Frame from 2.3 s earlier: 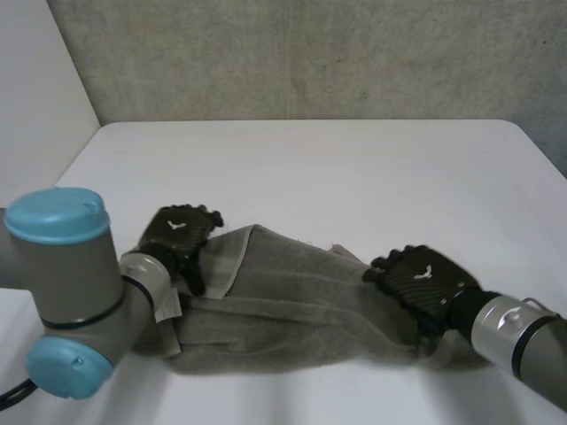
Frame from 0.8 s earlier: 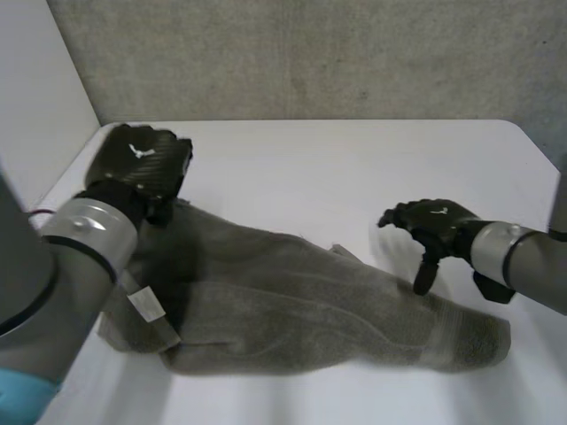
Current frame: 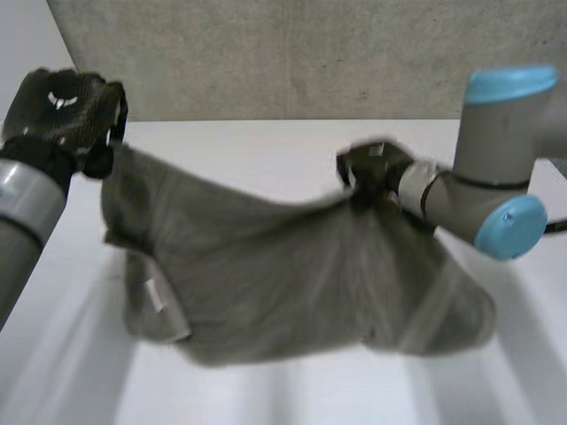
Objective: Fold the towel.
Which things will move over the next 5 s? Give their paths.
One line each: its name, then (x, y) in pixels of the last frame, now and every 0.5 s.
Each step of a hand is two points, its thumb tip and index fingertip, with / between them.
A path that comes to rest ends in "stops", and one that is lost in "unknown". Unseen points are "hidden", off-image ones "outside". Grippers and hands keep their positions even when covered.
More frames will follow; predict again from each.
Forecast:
grey towel: (291, 270) (278, 230) (267, 209) (261, 219) (259, 227) (259, 226) (257, 224) (258, 225) (253, 217) (296, 230) (315, 228)
left robot hand: (110, 154)/(116, 141) (117, 177)/(122, 166) (108, 191)/(113, 182) (89, 202)/(95, 193) (85, 215)/(90, 207) (83, 212)/(88, 204) (82, 194)/(87, 186) (84, 196)/(89, 188) (84, 198)/(89, 190) (82, 180)/(90, 172) (117, 130)/(126, 121)
right robot hand: (357, 203)/(346, 184) (348, 229)/(328, 208) (353, 267)/(318, 229) (347, 256)/(296, 213) (304, 237)/(276, 219) (299, 229)/(289, 217) (383, 207)/(333, 167) (349, 238)/(316, 212) (325, 224)/(311, 212) (416, 174)/(391, 143) (426, 126)/(403, 94)

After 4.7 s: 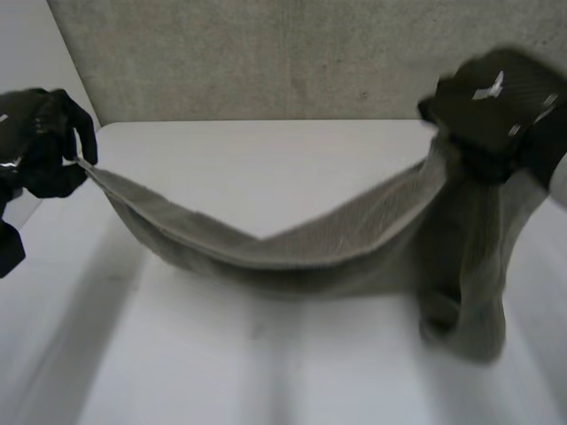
grey towel: (328, 245) (306, 217) (262, 146) (275, 226) (273, 228) (270, 230) (284, 237) (295, 242) (303, 246) (306, 253) (306, 253)
left robot hand: (81, 169)/(91, 161) (140, 104)/(149, 94) (96, 93)/(102, 82) (101, 208)/(106, 200) (101, 209)/(106, 201) (101, 210)/(106, 202) (82, 200)/(88, 192) (80, 198)/(87, 189) (106, 206)/(112, 194) (144, 220)/(140, 157) (146, 247)/(144, 171)
right robot hand: (465, 168)/(434, 126) (400, 98)/(383, 73) (411, 152)/(384, 115) (378, 284)/(343, 240) (359, 262)/(335, 236) (340, 241)/(328, 232) (456, 231)/(437, 214) (508, 222)/(486, 200) (464, 213)/(443, 191) (444, 214)/(408, 166) (472, 267)/(437, 202)

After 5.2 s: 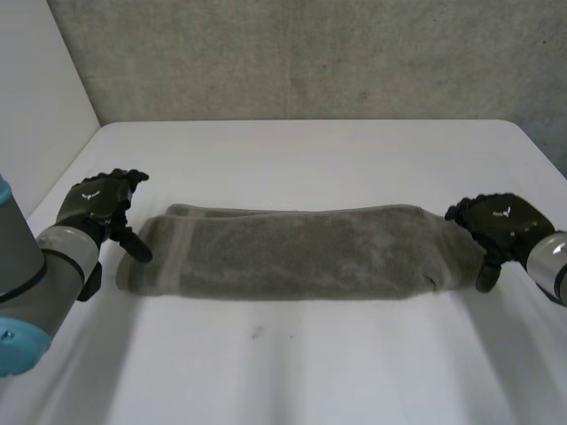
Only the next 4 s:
grey towel: (306, 253) (377, 256) (360, 261) (315, 264) (316, 266) (316, 265) (317, 262) (315, 265) (306, 274)
left robot hand: (146, 258)/(146, 177) (149, 265)/(148, 183) (150, 268)/(149, 186) (178, 264)/(184, 178) (246, 257)/(265, 168) (287, 274)/(309, 205) (258, 262)/(263, 220) (242, 274)/(249, 223) (203, 267)/(209, 192)
right robot hand: (484, 288)/(448, 216) outside outside (304, 308)/(273, 271) (418, 307)/(380, 240) (424, 317)/(387, 257) (420, 319)/(385, 264) (404, 301)/(375, 257) (366, 267)/(328, 212)

